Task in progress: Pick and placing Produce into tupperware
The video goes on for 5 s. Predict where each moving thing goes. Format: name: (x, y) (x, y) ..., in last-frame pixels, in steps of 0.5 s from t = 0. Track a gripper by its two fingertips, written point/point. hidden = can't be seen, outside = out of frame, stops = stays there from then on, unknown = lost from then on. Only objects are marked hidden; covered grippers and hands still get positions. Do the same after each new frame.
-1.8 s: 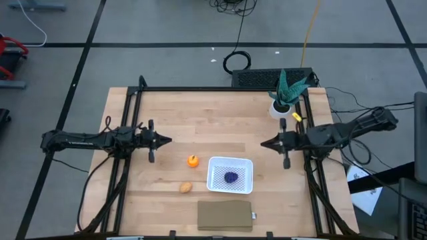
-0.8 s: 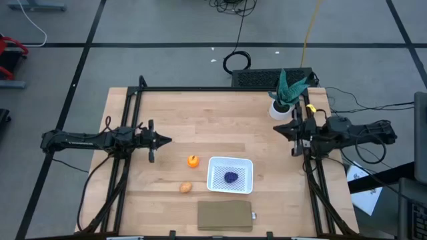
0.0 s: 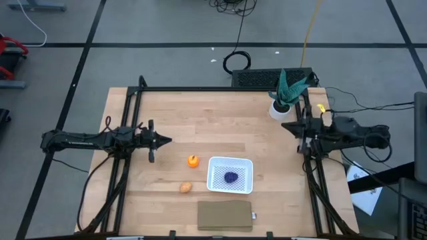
robot's right gripper: (282, 124)/(282, 124) (283, 132)/(283, 132) (278, 139)/(278, 139) (276, 142)/(276, 142) (274, 140)/(274, 140) (270, 143)/(270, 143) stops

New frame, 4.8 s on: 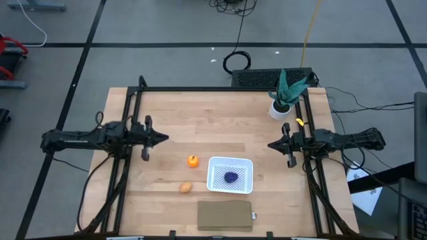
robot's left gripper: (169, 137)/(169, 138) (169, 136)/(169, 137) (171, 138)/(171, 139) (179, 142)/(179, 143) (187, 145)/(187, 146) (190, 148)/(190, 150) (188, 149)/(188, 150) (189, 152)/(189, 153) (188, 156)/(188, 157) (189, 150)/(189, 159) (189, 148)/(188, 164)

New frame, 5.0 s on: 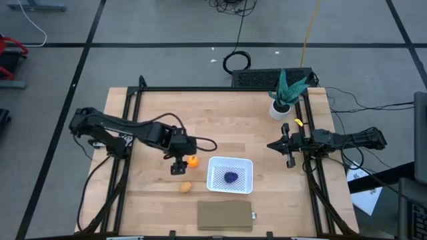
small orange fruit: (193, 161) (193, 161) (193, 161) (193, 161) (193, 161) (193, 161) (192, 159) (192, 158) (194, 154) stops
robot's left gripper: (189, 148)/(188, 164) (195, 153)/(194, 168) (197, 151)/(196, 166) (196, 152)/(195, 167) (196, 154)/(195, 168) (195, 152)/(194, 166) (195, 155)/(194, 164) (194, 153)/(193, 163) (198, 148)/(197, 159) stops

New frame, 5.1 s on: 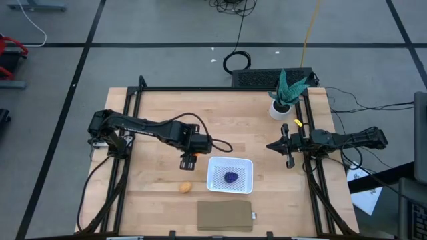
small orange fruit: (196, 151) (197, 146) (202, 152) (207, 159) (214, 167) (221, 175) (225, 173) (226, 176) stops
robot's left gripper: (197, 144)/(196, 155) (197, 140)/(197, 151) (204, 148)/(203, 160) (210, 150)/(208, 162) (216, 158)/(213, 170) (225, 168)/(221, 178) (228, 169)/(224, 180) (229, 172)/(225, 182) stops

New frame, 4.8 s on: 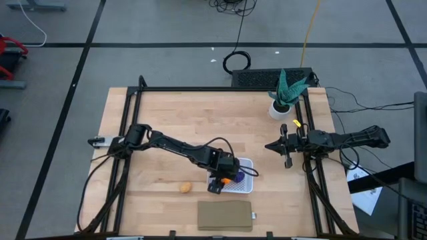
robot's left gripper: (229, 172)/(224, 185) (228, 171)/(224, 184) (232, 171)/(228, 182) (230, 176)/(230, 177) (230, 176)/(230, 176) (228, 176)/(228, 176) (227, 158)/(227, 158) (207, 134)/(207, 134) (203, 138)/(203, 138) (181, 134)/(181, 134) (178, 137)/(178, 137)

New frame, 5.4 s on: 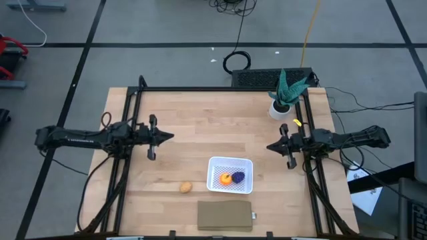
robot's left gripper: (174, 136)/(174, 136) (172, 141)/(172, 141) (172, 146)/(172, 146) (172, 155)/(172, 155) (176, 173)/(176, 173) (177, 181)/(177, 181) (180, 173)/(180, 173) (184, 168)/(184, 168) (183, 156)/(183, 156) (184, 157)/(184, 157) (181, 160)/(181, 160)

